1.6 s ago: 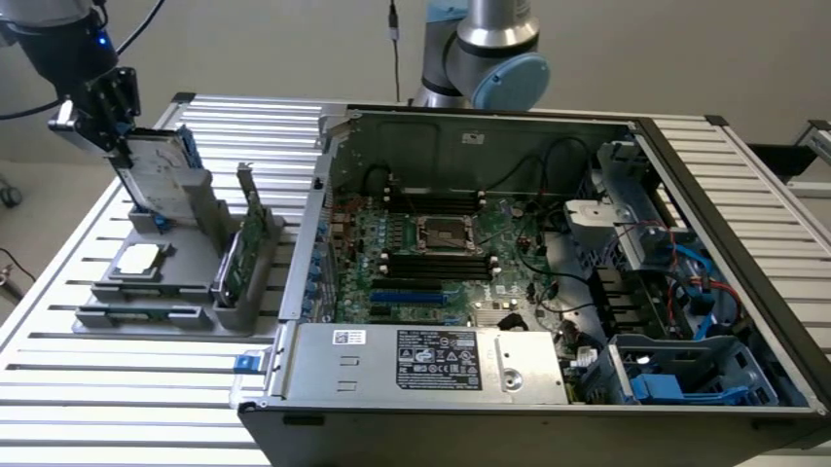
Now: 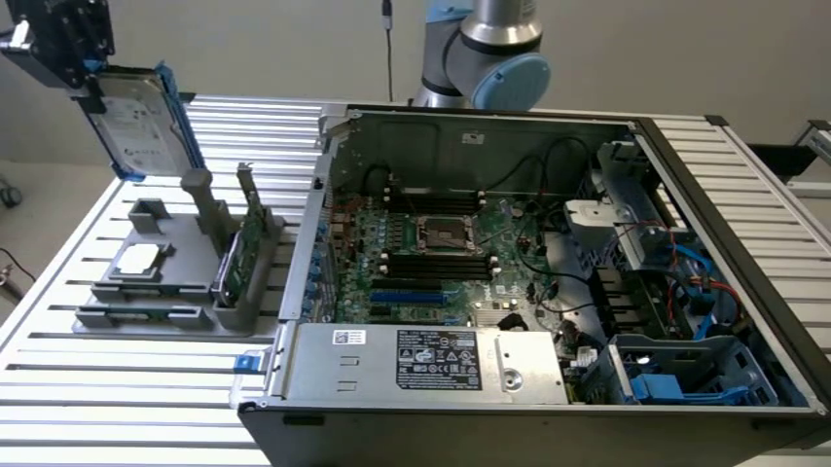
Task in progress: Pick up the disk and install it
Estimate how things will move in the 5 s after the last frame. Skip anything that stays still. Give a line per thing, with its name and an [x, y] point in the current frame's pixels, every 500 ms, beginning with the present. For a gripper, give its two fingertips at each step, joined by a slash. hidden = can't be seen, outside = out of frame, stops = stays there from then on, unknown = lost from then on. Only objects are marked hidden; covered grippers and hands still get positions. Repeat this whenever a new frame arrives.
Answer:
hard disk in blue caddy: [144, 123] [141, 109] [146, 95] [153, 79] [166, 68] [179, 56] [192, 44] [205, 36] [216, 40] [227, 44] [238, 48]
gripper: [112, 108]/[103, 120] [109, 92]/[99, 103] [112, 76]/[102, 87] [117, 59]/[108, 70] [125, 41]/[116, 52] [135, 23]/[126, 35] [147, 9]/[138, 20] [165, 6]/[157, 18] [180, 10]/[172, 22] [195, 14]/[188, 26] [202, 20]/[195, 31]

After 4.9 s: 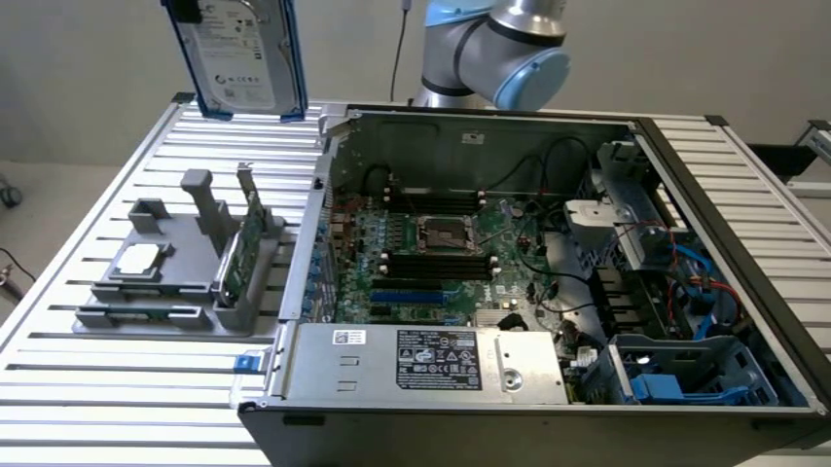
hard disk in blue caddy: [236, 47] [251, 49] [273, 47] [296, 46] [319, 45] [345, 46] [371, 48] [397, 50] [423, 52] [448, 54] [474, 56]
gripper: [201, 18]/[194, 30] [213, 24]/[206, 36] [236, 21]/[230, 33] [260, 21]/[254, 32] [283, 20]/[278, 31] [307, 20]/[303, 32] [331, 21]/[329, 33] [356, 23]/[354, 35] [381, 26]/[380, 38] [407, 29]/[407, 42] [433, 34]/[435, 47]

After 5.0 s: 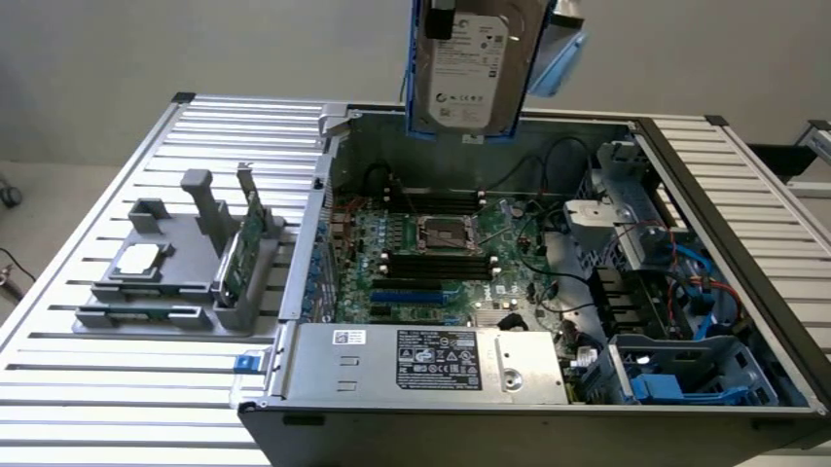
hard disk in blue caddy: [474, 56] [498, 62] [522, 68] [545, 74] [567, 83] [590, 93] [612, 104] [636, 115] [662, 126] [686, 140] [710, 155]
gripper: [433, 34]/[435, 47] [460, 39]/[463, 53] [484, 46]/[488, 60] [499, 54]/[503, 68] [517, 62]/[522, 78] [537, 72]/[544, 88] [559, 83]/[566, 100] [581, 94]/[590, 112] [605, 106]/[615, 126] [630, 119]/[642, 140] [656, 133]/[670, 156]

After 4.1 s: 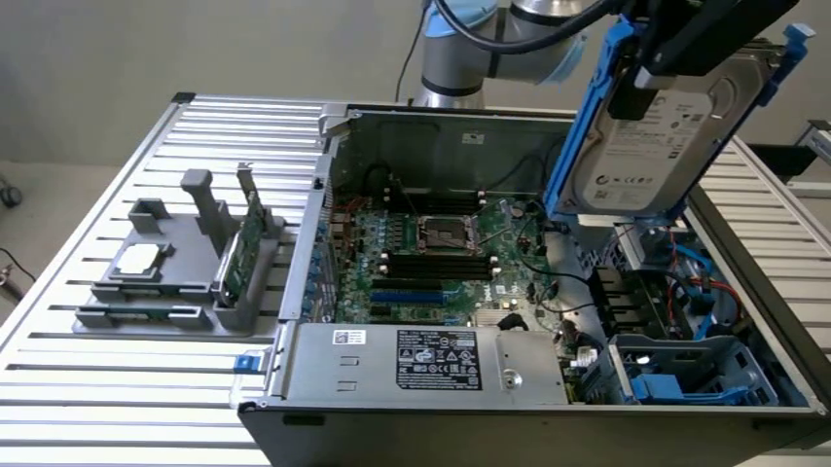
hard disk in blue caddy: [667, 128] [691, 143] [715, 158] [738, 173] [762, 189] [783, 213] [796, 233] [800, 249] [797, 255] [793, 259] [784, 266]
gripper: [610, 109]/[621, 129] [635, 122]/[648, 143] [661, 136]/[676, 159] [689, 151]/[706, 176] [717, 168]/[737, 195] [741, 191]/[763, 221] [759, 217]/[783, 248] [765, 232]/[789, 264] [756, 242]/[778, 274] [755, 242]/[777, 274] [746, 250]/[768, 282]

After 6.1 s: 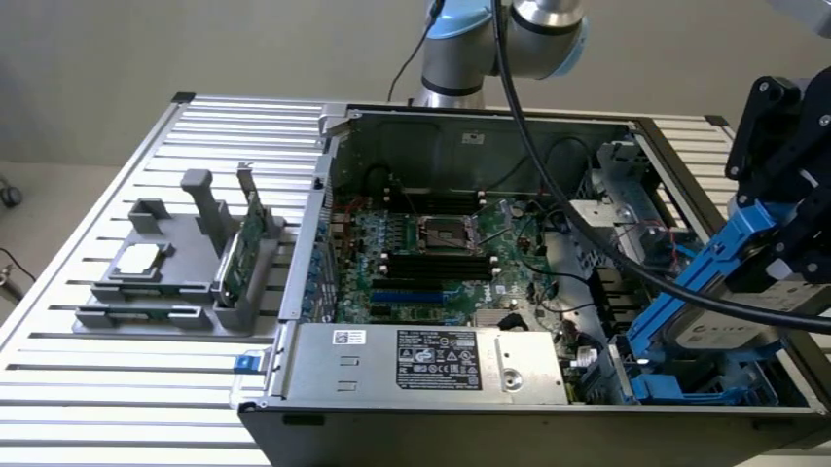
hard disk in blue caddy: [761, 287] [758, 289] [755, 292] [753, 295] [750, 298] [746, 300] [743, 303] [739, 305] [735, 308] [731, 311] [727, 315]
gripper: [726, 270]/[746, 301] [723, 273]/[742, 304] [723, 275]/[742, 306] [719, 279]/[737, 310] [715, 283]/[733, 313] [711, 286]/[729, 316] [707, 287]/[724, 317] [703, 288]/[719, 318] [698, 292]/[715, 321] [695, 296]/[710, 325] [690, 299]/[705, 328]

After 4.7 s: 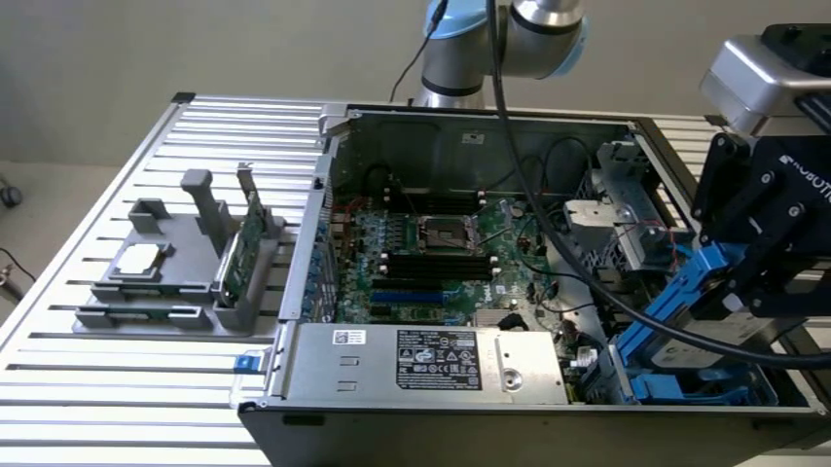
hard disk in blue caddy: [730, 313] [725, 316] [720, 319] [715, 324] [710, 329] [704, 334] [699, 340] [694, 345] [689, 350] [686, 355] [684, 357]
gripper: [693, 297]/[708, 326] [688, 300]/[703, 329] [682, 303]/[696, 331] [677, 307]/[690, 335] [671, 313]/[684, 341] [665, 319]/[677, 347] [660, 325]/[671, 352] [655, 331]/[665, 358] [650, 336]/[660, 363] [645, 341]/[655, 368] [642, 343]/[653, 372]

